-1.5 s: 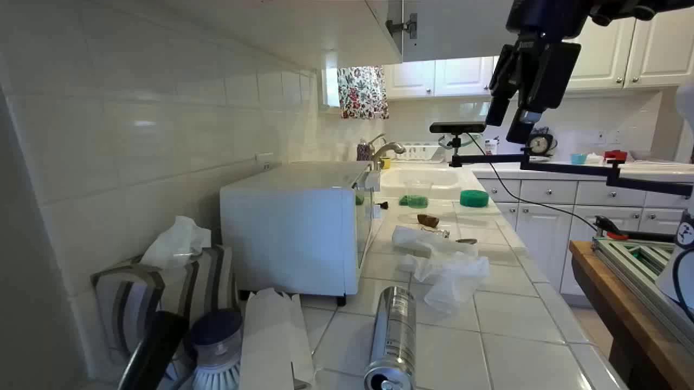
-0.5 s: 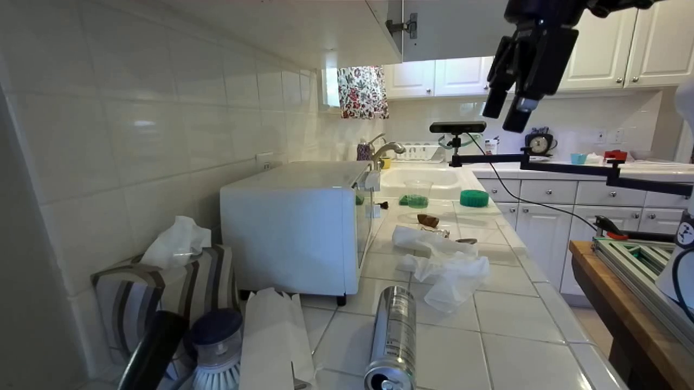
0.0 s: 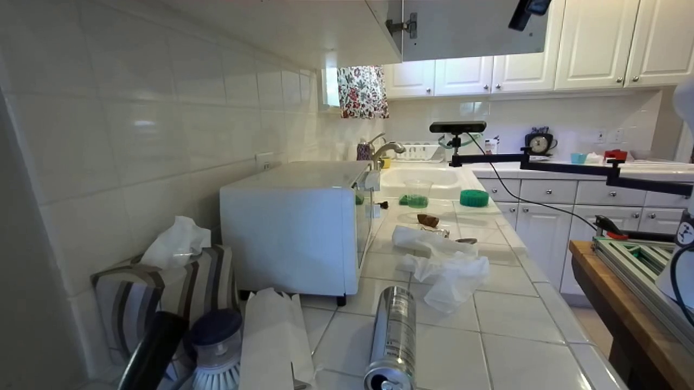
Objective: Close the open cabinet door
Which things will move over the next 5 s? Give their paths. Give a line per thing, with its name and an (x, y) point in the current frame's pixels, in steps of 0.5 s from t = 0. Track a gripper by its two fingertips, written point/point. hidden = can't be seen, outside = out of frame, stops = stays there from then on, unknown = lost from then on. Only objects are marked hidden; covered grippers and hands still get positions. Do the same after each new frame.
gripper: (514, 28)/(531, 14) (523, 15)/(526, 3) (517, 12)/(502, 9) outside outside outside outside outside outside stops

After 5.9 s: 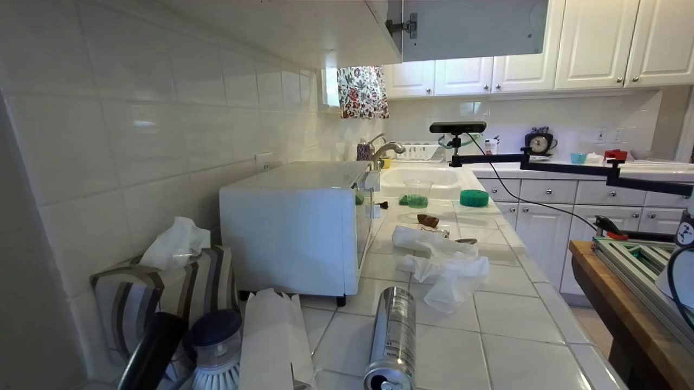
white cabinet door: (473, 28) (473, 28) (473, 28) (473, 28) (474, 28) (475, 27) (477, 25) (474, 25) (469, 24) (462, 22) (453, 21)

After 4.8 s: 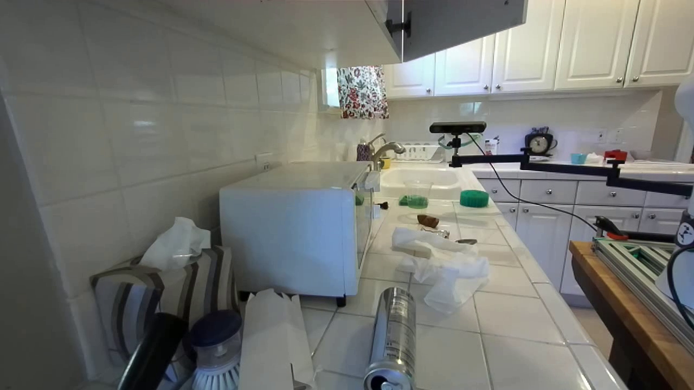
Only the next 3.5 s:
white cabinet door: (458, 22) (447, 21) (435, 21) (420, 21) (401, 24) stops
gripper: outside outside outside outside outside outside (485, 18)/outside (496, 52)/(508, 37)

